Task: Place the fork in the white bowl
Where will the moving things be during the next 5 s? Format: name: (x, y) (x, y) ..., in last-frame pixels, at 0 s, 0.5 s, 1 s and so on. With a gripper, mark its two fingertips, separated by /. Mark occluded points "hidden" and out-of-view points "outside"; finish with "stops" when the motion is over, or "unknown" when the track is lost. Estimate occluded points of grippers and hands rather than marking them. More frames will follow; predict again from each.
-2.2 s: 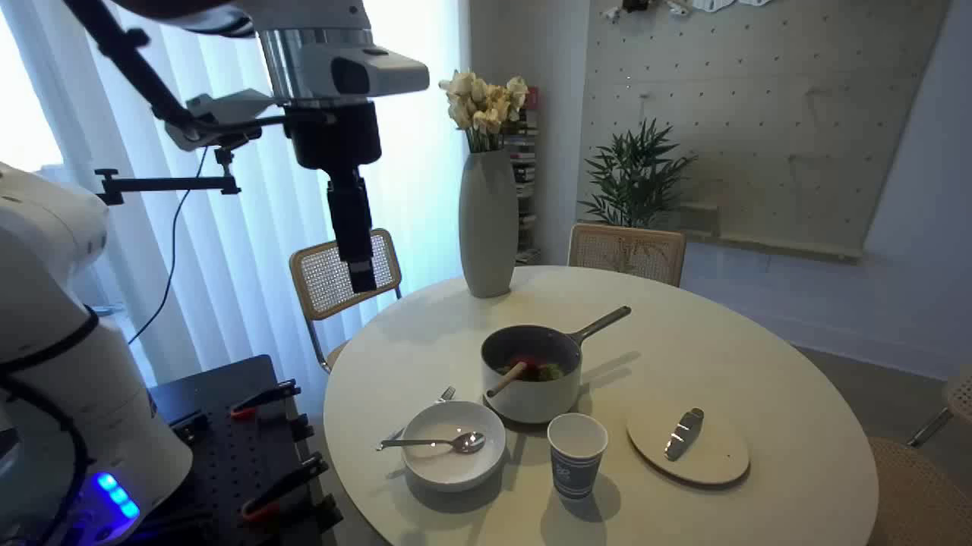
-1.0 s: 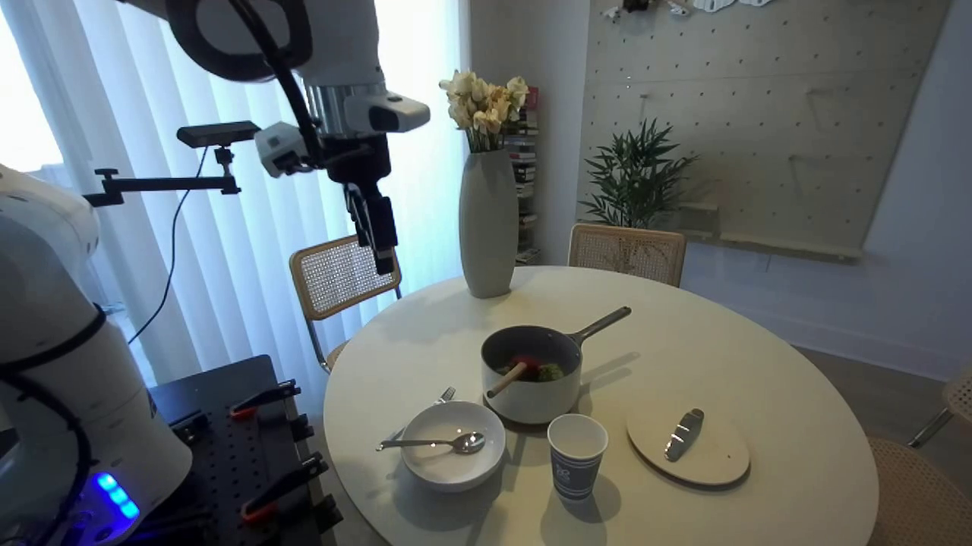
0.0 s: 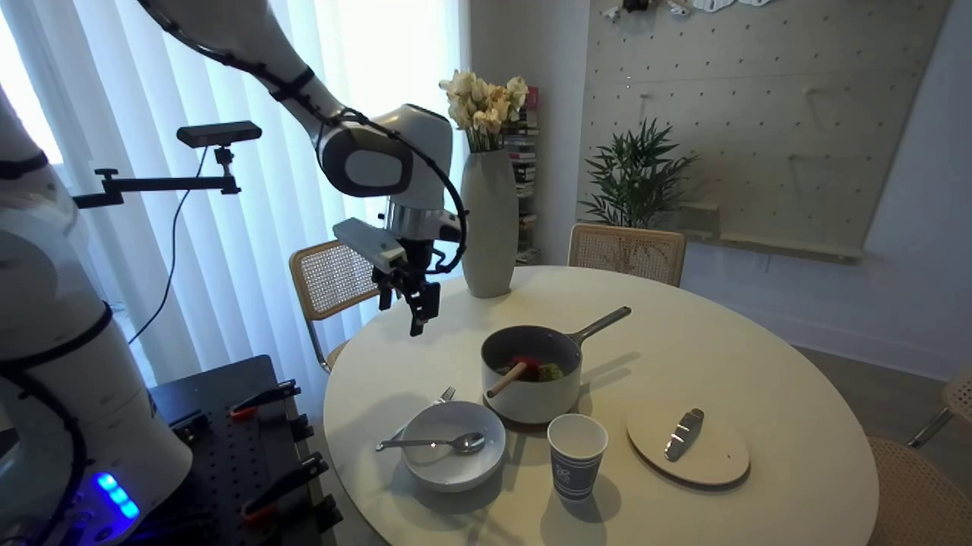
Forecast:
gripper: (417, 334)/(387, 311) (419, 348)/(388, 327) (424, 361)/(394, 343) (420, 374)/(390, 356) (426, 390)/(396, 371) (432, 405)/(402, 386) (433, 410)/(404, 391) (432, 410)/(404, 392) (428, 417)/(400, 398) (429, 416)/(402, 398) (424, 416)/(412, 407)

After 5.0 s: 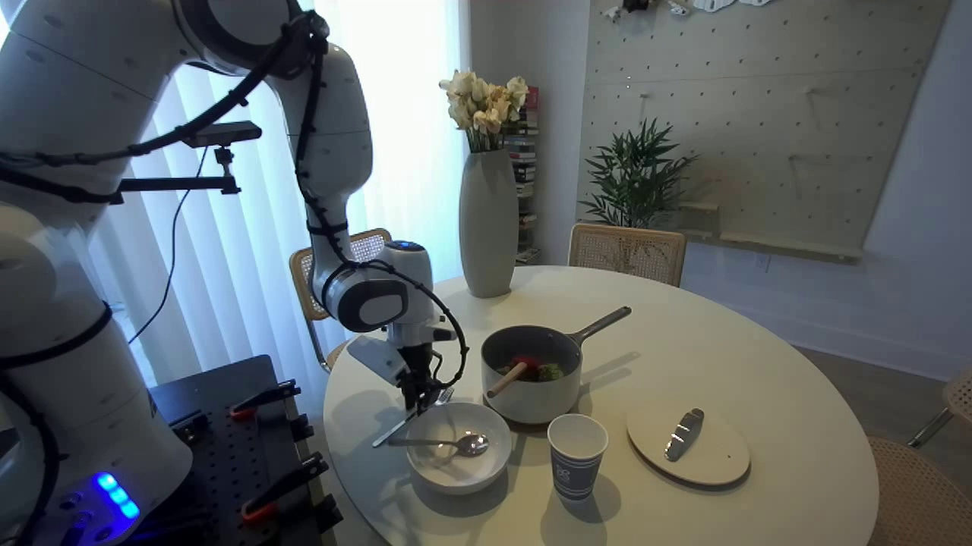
silver fork: (413, 416) (411, 413) (418, 403) (406, 368) (397, 356) (390, 377) (383, 398) (393, 414) (416, 431) (433, 438) (430, 437)
gripper: (424, 416)/(412, 407) (421, 411)/(418, 409) (427, 402)/(425, 400) (427, 361)/(424, 359) (404, 345)/(401, 344) (399, 363)/(395, 361) (389, 408)/(386, 406) (400, 420)/(397, 418) (423, 443)/(420, 440) (445, 444)/(442, 442) (439, 441)/(436, 439)

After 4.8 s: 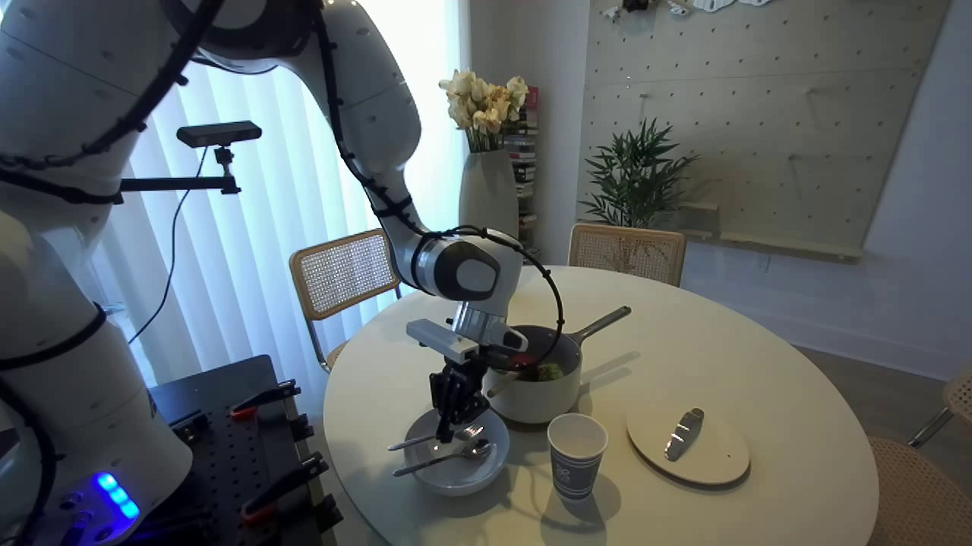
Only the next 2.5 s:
gripper: (446, 442)/(443, 439) (430, 442)/(428, 440) (435, 452)/(423, 439) (456, 428)/(431, 405) (447, 391)/(420, 371) (430, 342)/(403, 324)

